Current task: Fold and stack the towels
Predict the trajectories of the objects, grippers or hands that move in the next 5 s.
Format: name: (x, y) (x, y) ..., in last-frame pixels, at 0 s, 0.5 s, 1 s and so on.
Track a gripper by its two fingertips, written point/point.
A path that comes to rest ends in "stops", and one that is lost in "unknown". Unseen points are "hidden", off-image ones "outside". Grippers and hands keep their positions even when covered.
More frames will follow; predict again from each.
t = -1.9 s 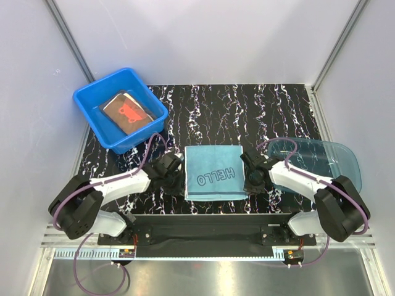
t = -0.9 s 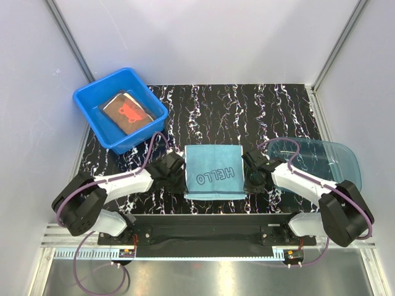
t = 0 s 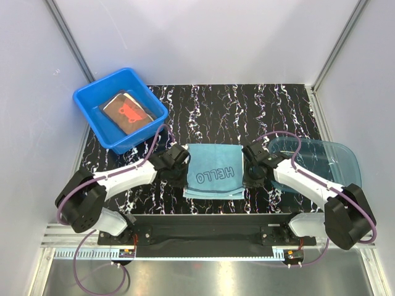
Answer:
teal HELLO towel: (214, 171) (212, 176) (212, 176) (212, 176) (212, 176) (212, 176) (212, 173) (216, 163) (219, 158) stops
robot's left gripper: (187, 187)/(187, 187) (183, 195)/(183, 195) (185, 163)/(195, 168) (181, 144)/(188, 148) (185, 145)/(190, 149) (185, 147)/(187, 149) (186, 146)/(186, 146) (187, 133)/(187, 133) (181, 128)/(181, 128) (190, 126)/(196, 130) (192, 126)/(198, 131)
robot's right gripper: (244, 186)/(244, 186) (244, 197)/(244, 197) (235, 163)/(244, 164) (234, 144)/(239, 142) (235, 148)/(239, 147) (237, 149)/(239, 149) (238, 148)/(238, 148) (243, 137)/(243, 137) (247, 132)/(247, 132) (246, 137)/(246, 137) (246, 136)/(246, 136)

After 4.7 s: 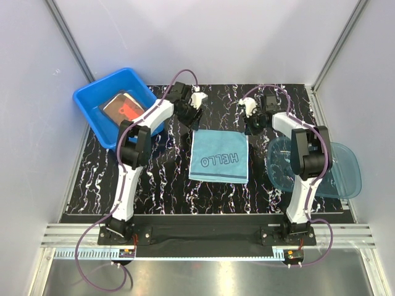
teal HELLO towel: (219, 157) (219, 157) (219, 156) (219, 156) (218, 157) (217, 160) (217, 162) stops
robot's left gripper: (191, 124)/(198, 129) (193, 126)/(199, 131) (195, 130)/(198, 132) (194, 132)/(194, 132) (191, 125)/(191, 125) (188, 144)/(188, 144) (187, 157)/(187, 157) (188, 163)/(189, 164) (184, 161)/(190, 165) (187, 174)/(193, 177) (179, 166)/(190, 168)
robot's right gripper: (246, 133)/(246, 133) (246, 135)/(246, 135) (247, 133)/(247, 133) (246, 132)/(246, 132) (248, 127)/(248, 127) (248, 142)/(248, 142) (247, 155)/(247, 155) (248, 161)/(248, 161) (241, 153)/(245, 153) (239, 169)/(243, 169) (242, 169)/(246, 169)

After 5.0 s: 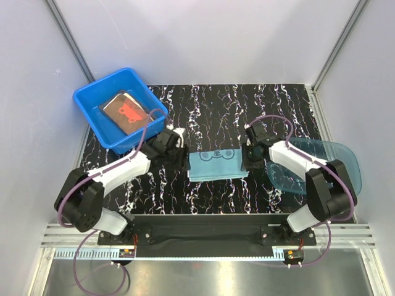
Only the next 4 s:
teal HELLO towel: (217, 165) (218, 165) (218, 167) (193, 162) (151, 140) (137, 123) (128, 112) (125, 110) (125, 110)
robot's left gripper: (179, 166)/(190, 168) (182, 169)/(193, 166) (196, 170)/(196, 170) (169, 162)/(169, 162) (131, 124)/(131, 124) (116, 102)/(116, 102) (101, 93)/(113, 97) (129, 79)/(151, 82) (168, 118)/(187, 125)
robot's right gripper: (242, 169)/(246, 169) (234, 160)/(252, 161) (236, 155)/(255, 156) (237, 152)/(256, 153) (235, 151)/(253, 151) (231, 136)/(250, 136) (229, 121)/(248, 121) (230, 122)/(249, 123) (239, 122)/(258, 124)

